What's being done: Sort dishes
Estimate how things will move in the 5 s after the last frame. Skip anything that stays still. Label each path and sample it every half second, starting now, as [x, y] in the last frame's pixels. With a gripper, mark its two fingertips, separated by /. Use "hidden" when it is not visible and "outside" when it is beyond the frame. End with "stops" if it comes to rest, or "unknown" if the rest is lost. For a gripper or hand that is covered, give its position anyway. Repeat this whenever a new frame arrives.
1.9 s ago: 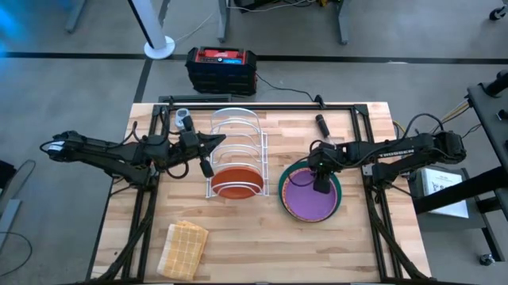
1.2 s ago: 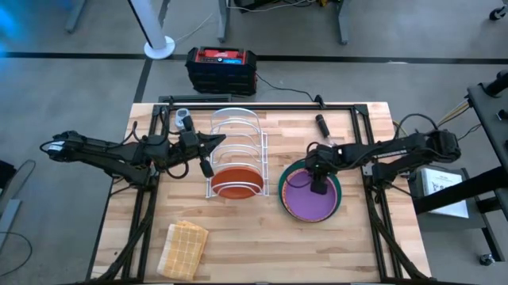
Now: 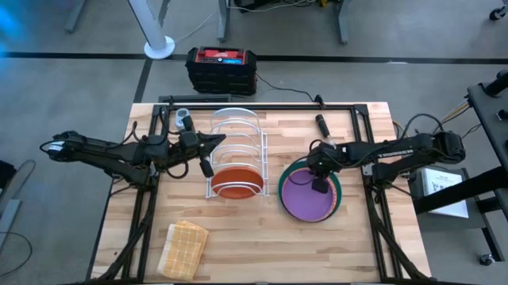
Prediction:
purple plate: [308, 195] [309, 189] [305, 177] [294, 164] [284, 152] [277, 146] [272, 141] [267, 142] [264, 145] [260, 146] [256, 149]
robot's left gripper: [226, 136]/[226, 136] [226, 136]/[226, 136] [225, 136]/[225, 136] [224, 133]/[224, 133] [221, 128]/[221, 128] [218, 122]/[218, 122] [214, 119]/[214, 119] [209, 116]/[209, 116] stops
robot's right gripper: [311, 172]/[311, 172] [315, 165]/[315, 164] [314, 153]/[314, 153] [307, 139]/[307, 139] [302, 129]/[302, 129] [298, 127]/[298, 127] [294, 126]/[294, 126] [290, 129]/[290, 129] [287, 131]/[287, 131] [283, 135]/[283, 135] [274, 138]/[274, 138]

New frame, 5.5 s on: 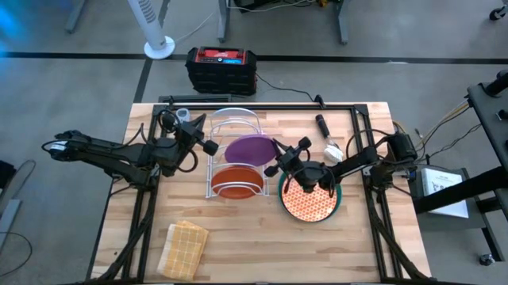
purple plate: [251, 151] [251, 153] [251, 158] [251, 160] [251, 161] [249, 162] [248, 163] [246, 163] stops
robot's right gripper: [272, 140]/[272, 140] [271, 142]/[271, 142] [270, 144]/[270, 144] [270, 146]/[270, 146] [268, 148]/[268, 147] [267, 149]/[268, 148] [265, 151]/[270, 146] stops

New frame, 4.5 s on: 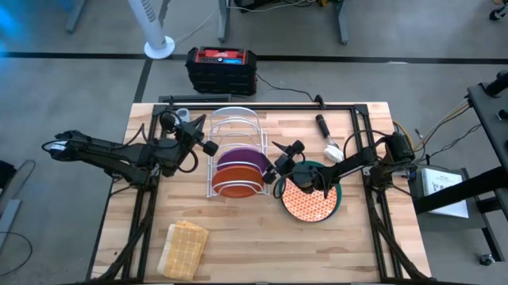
robot's right gripper: [262, 153]/[272, 143] [263, 154]/[272, 144] [268, 152]/[276, 144] [266, 156]/[267, 156] [266, 156]/[266, 156] [265, 156]/[265, 156] [263, 156]/[263, 156] [261, 157]/[261, 157] [273, 152]/[273, 152] [295, 160]/[295, 160] [318, 167]/[318, 167]

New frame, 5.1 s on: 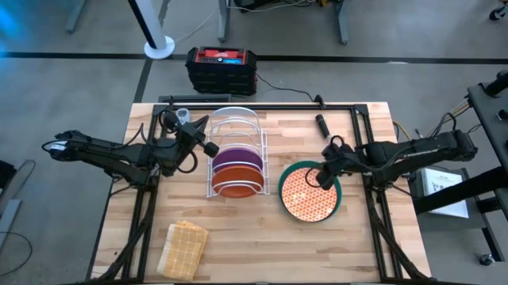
robot's left gripper: [209, 117]/[209, 117] [234, 144]/[234, 144] [269, 162]/[269, 162] [283, 195]/[283, 195] [286, 212]/[286, 212] [292, 215]/[292, 215] [292, 207]/[292, 207] [291, 206]/[291, 206] [291, 204]/[291, 204] stops
robot's right gripper: [321, 169]/[321, 169] [328, 173]/[328, 173] [324, 174]/[324, 174] [326, 174]/[326, 174] [326, 174]/[326, 174] [327, 173]/[327, 173] [328, 175]/[328, 175] [326, 176]/[328, 173] [324, 177]/[328, 173] stops

